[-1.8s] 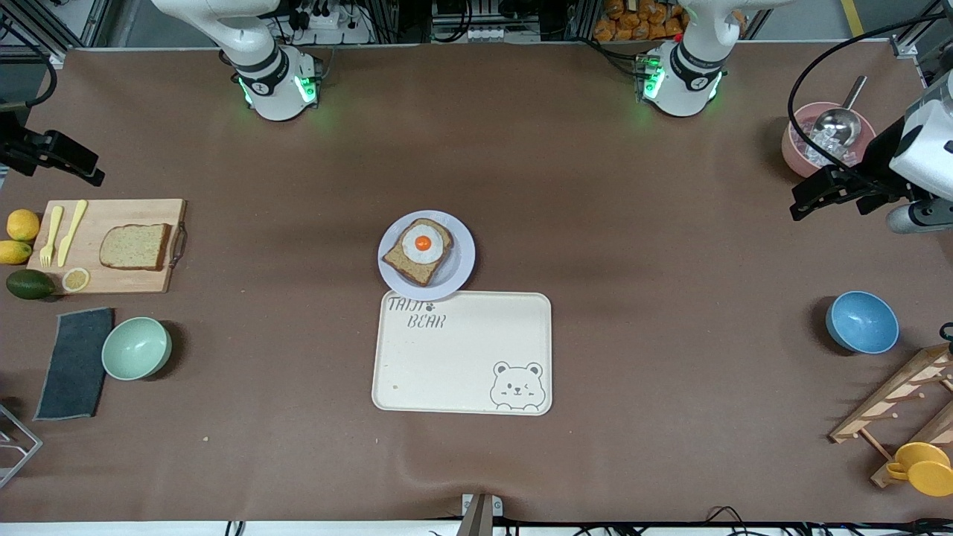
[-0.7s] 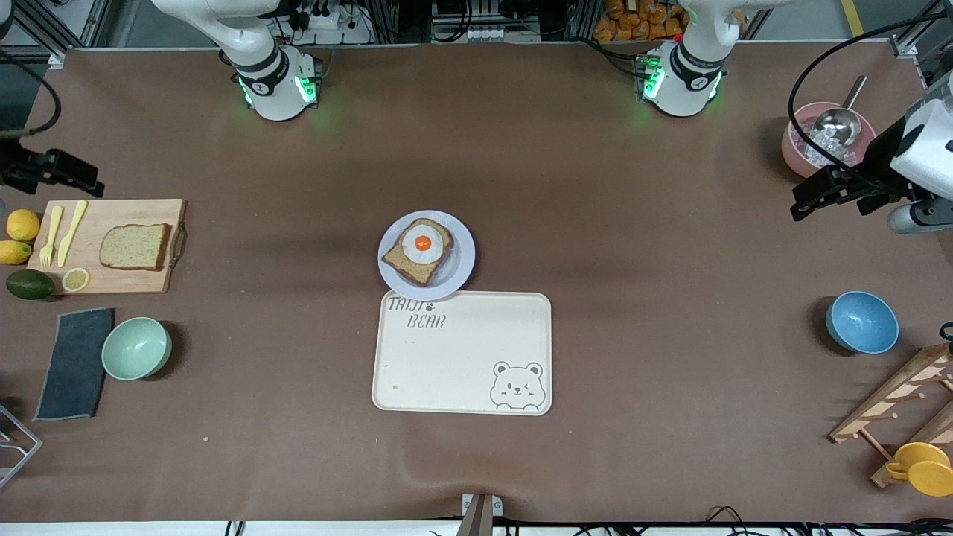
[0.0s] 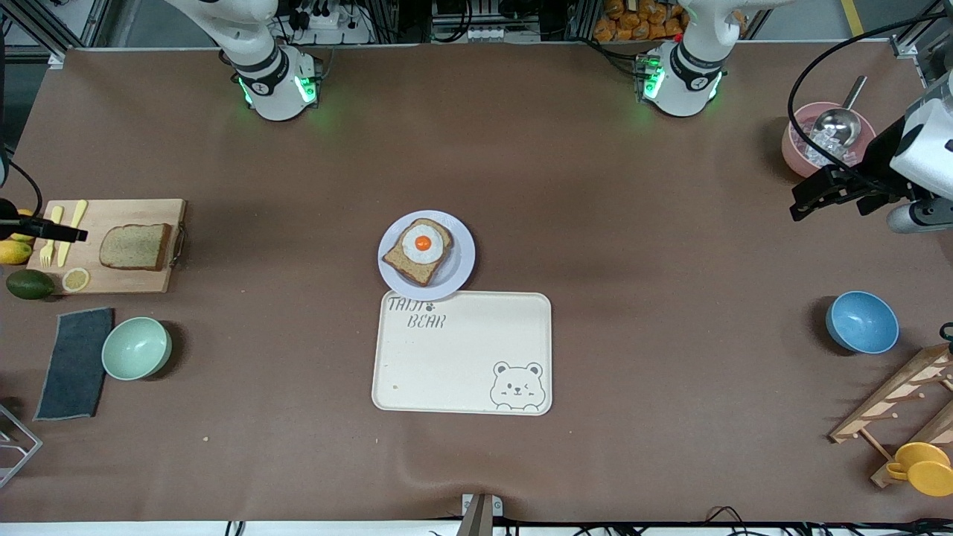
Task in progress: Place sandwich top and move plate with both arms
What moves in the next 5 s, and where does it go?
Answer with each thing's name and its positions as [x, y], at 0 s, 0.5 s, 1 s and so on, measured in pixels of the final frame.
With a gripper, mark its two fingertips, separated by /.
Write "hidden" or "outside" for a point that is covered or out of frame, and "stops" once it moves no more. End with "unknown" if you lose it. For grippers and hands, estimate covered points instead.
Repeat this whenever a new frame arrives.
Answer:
plain bread slice: [134, 247] [134, 247] [134, 247] [134, 247] [134, 247] [134, 247] [134, 247] [130, 248] [123, 251] [129, 248] [203, 249]
robot's right gripper: [42, 225]/[84, 236] [74, 227]/[111, 232] [89, 236]/[124, 237] [81, 237]/[117, 236] [87, 242]/[119, 241] [101, 244]/[125, 245] [107, 245]/[122, 245] [98, 248]/[100, 248] [90, 247]/[92, 247] [87, 249]/[89, 249] [121, 245]/[124, 243]

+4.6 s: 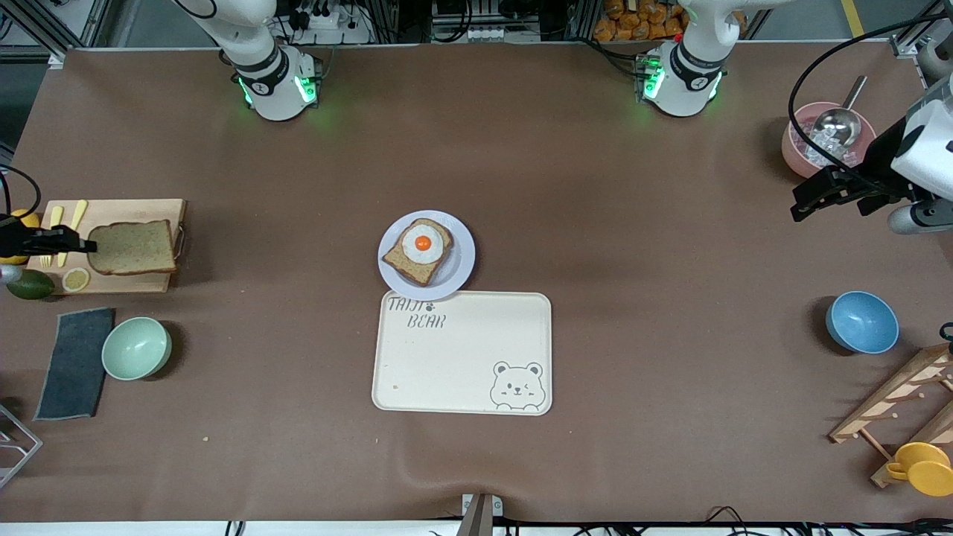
plain bread slice: [131, 247] [219, 249] [307, 252] [378, 252] [410, 246] [416, 252] stops
robot's left gripper: [796, 217]/[857, 211] [797, 217]/[858, 211] [799, 217]/[860, 211] [799, 217]/[860, 211] [799, 217]/[860, 211] [799, 217]/[860, 211] [798, 218]/[859, 212] [767, 230]/[825, 226] [720, 231]/[769, 239] [684, 243]/[721, 251] [608, 249]/[633, 254]
robot's right gripper: [94, 248]/[96, 247] [138, 248]/[140, 247] [270, 270]/[271, 268] [351, 270]/[353, 268] [380, 263]/[382, 260] [389, 269]/[394, 259] [350, 292]/[373, 259] [180, 289]/[216, 262] [30, 209]/[85, 203] [18, 195]/[74, 192] [20, 200]/[77, 196]

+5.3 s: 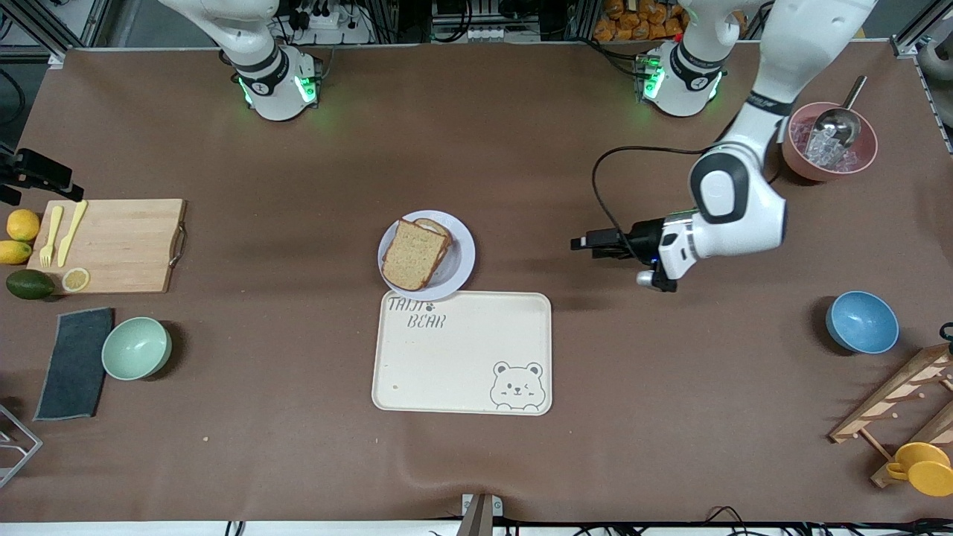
robot's left gripper: [573, 246]/[592, 253] [526, 244]/[540, 254] [499, 252]/[511, 262] [479, 258]/[490, 266] [467, 265]/[478, 273] [459, 261]/[469, 269] [457, 260]/[464, 267] [456, 260]/[461, 265] [460, 265]/[464, 270] stops
robot's right gripper: [21, 200]/[79, 196] [35, 202]/[92, 198] [34, 199]/[91, 196] [37, 196]/[94, 193] [40, 195]/[97, 192] [42, 193]/[98, 191] [48, 197]/[103, 195] [46, 198]/[101, 196] stops

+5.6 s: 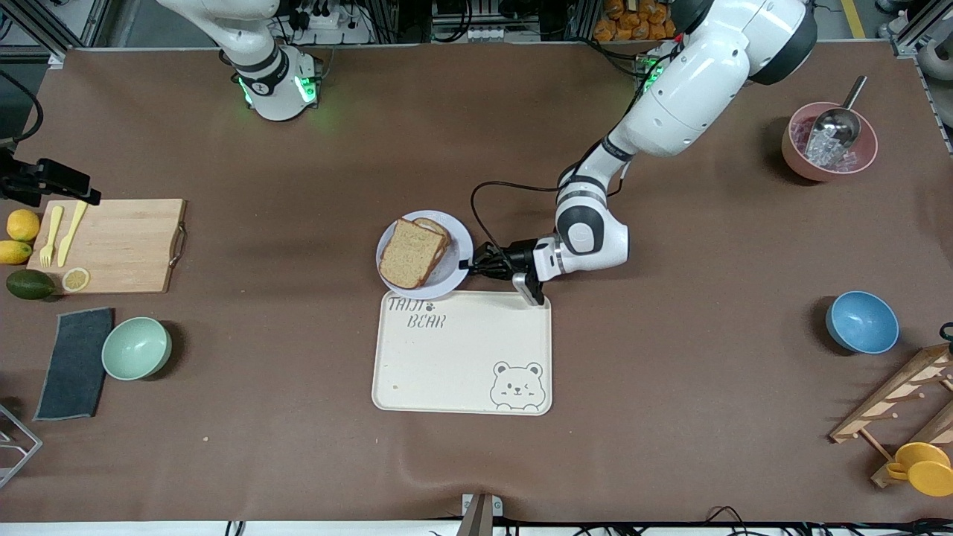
plain bread slice: [411, 255] [404, 253] [401, 260] [410, 275] [448, 313] [476, 343] [481, 353] [479, 353] stops
round white plate: [424, 255] [419, 254] [416, 258] [424, 272] [462, 307] [489, 334] [494, 343] [492, 344] stops
bread slice with fried egg: [418, 252] [411, 249] [409, 255] [417, 268] [454, 305] [480, 333] stops
robot's left gripper: [459, 266]/[460, 267] [453, 263]/[454, 264] [447, 263]/[448, 264] [465, 278]/[466, 279] [507, 312]/[508, 313] [534, 334]/[534, 335] [541, 345]/[541, 345] [527, 339]/[528, 339] [528, 340]/[530, 341] [537, 345]/[540, 347] [552, 349]/[555, 350]
robot's right gripper: [42, 201]/[97, 199] [44, 202]/[98, 200] [41, 207]/[96, 205] [37, 197]/[94, 196] [25, 184]/[85, 182] [28, 180]/[88, 179] [30, 180]/[89, 178] [45, 177]/[104, 173] stops

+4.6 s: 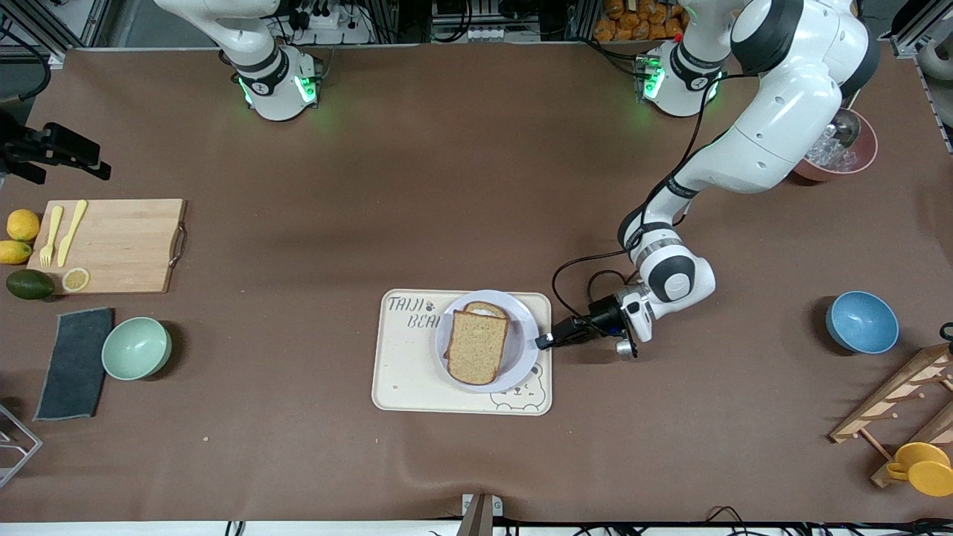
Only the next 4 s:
robot's left gripper: [537, 346]/[540, 347] [556, 349]/[559, 351] [565, 349]/[568, 350] [572, 347]/[576, 348] [633, 338]/[639, 339] [686, 309]/[693, 311] [752, 264]/[772, 268] [794, 255]/[842, 259] [808, 229]/[870, 233]

